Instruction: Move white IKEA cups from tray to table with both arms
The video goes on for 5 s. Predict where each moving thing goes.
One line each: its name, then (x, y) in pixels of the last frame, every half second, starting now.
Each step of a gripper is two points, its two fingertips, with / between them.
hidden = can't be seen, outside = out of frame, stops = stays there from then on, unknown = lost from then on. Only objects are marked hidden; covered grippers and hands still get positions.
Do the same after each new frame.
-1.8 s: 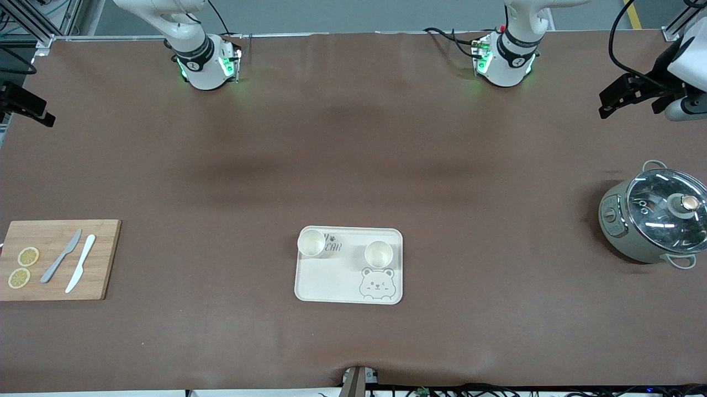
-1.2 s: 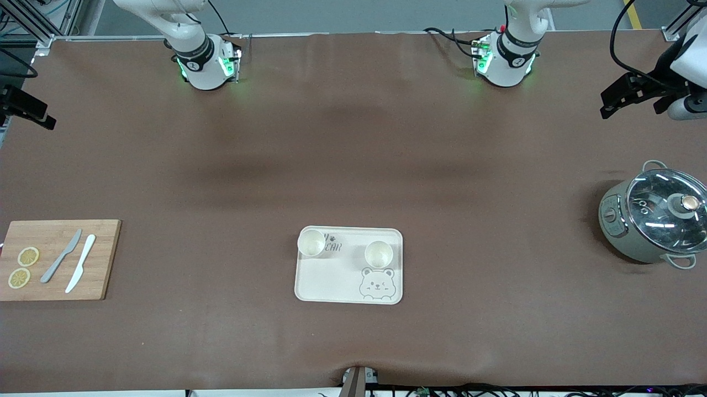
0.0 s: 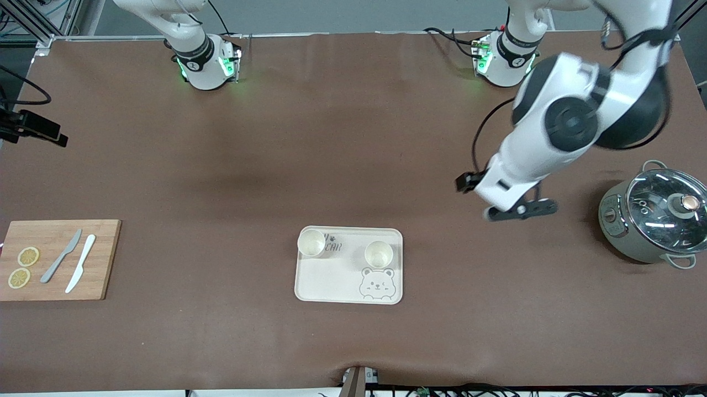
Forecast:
white cup: (312, 243) (312, 243) (312, 243) (312, 243) (312, 243) (312, 243) (312, 243) (312, 243) (310, 247) (275, 241) (230, 226)
white cup: (379, 255) (379, 255) (379, 254) (379, 253) (400, 261) (459, 257) (500, 246) (526, 233) (536, 225) (540, 221) (531, 221)
robot's left gripper: (464, 190)/(502, 185) (412, 239)/(442, 227) (379, 251)/(402, 240) (383, 250)/(388, 247) (399, 259)/(400, 259) (478, 254)/(479, 253) (508, 242)/(509, 241) (533, 231)/(534, 230) (545, 222)/(546, 222) (549, 219)/(550, 219) (540, 219)/(542, 219)
robot's right gripper: (20, 139)/(65, 142) (46, 152)/(86, 156) (97, 168)/(130, 179) (142, 189)/(169, 205) (205, 207)/(229, 227) (262, 219)/(285, 240) (282, 222)/(306, 239) (297, 228)/(309, 236) (302, 239)/(302, 239) (265, 234)/(266, 234) (218, 222)/(219, 222)

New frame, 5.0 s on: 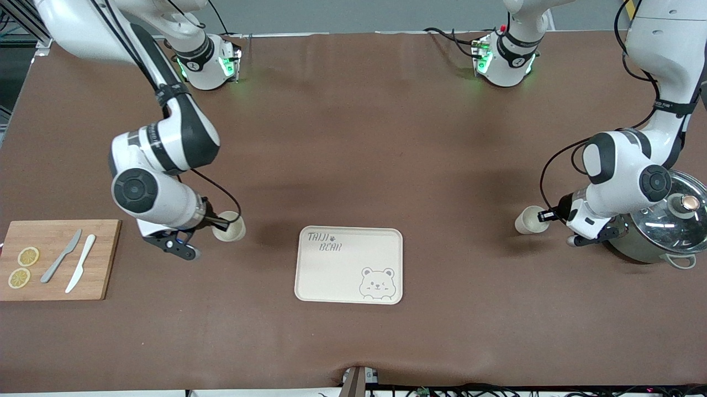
white cup: (230, 226) (208, 217) (186, 208) (165, 198) stops
robot's left gripper: (540, 219)/(542, 219) (541, 231)/(562, 228) (567, 230)/(599, 226) (601, 209)/(639, 205) (632, 198)/(674, 192) (632, 196)/(675, 191) (640, 186)/(684, 181) (637, 176)/(682, 173) (625, 168)/(671, 166) stops
robot's right gripper: (218, 222)/(219, 222) (172, 204)/(173, 205) (140, 198)/(141, 198) (149, 197)/(150, 197) (136, 195)/(153, 196) (97, 198)/(130, 201) (61, 190)/(99, 191) (29, 154)/(70, 160) (5, 114)/(47, 120) (10, 119)/(52, 122) (1, 118)/(48, 121)

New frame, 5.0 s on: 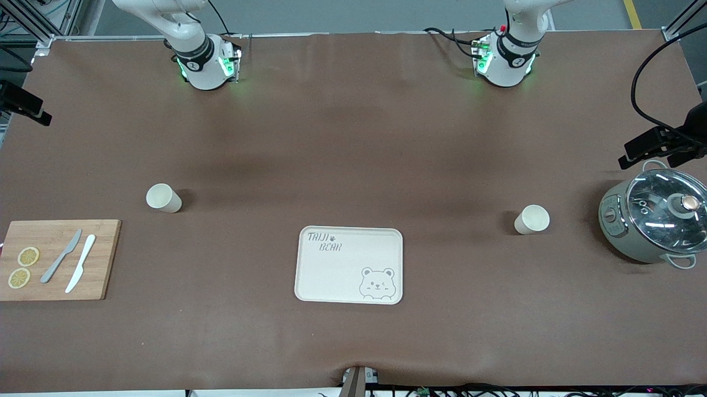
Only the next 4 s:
robot's left gripper: (622, 165)/(667, 163) (621, 162)/(667, 161) (603, 137)/(652, 137) (599, 126)/(647, 126) (602, 128)/(651, 127) (596, 137)/(643, 137) (598, 138)/(645, 137) (601, 137)/(649, 137) (607, 139)/(654, 138)
robot's right gripper: (1, 118)/(48, 121) (3, 119)/(50, 122) (4, 119)/(51, 122) (4, 119)/(51, 122) (7, 119)/(54, 122) (12, 120)/(60, 122) (16, 121)/(66, 122) stops

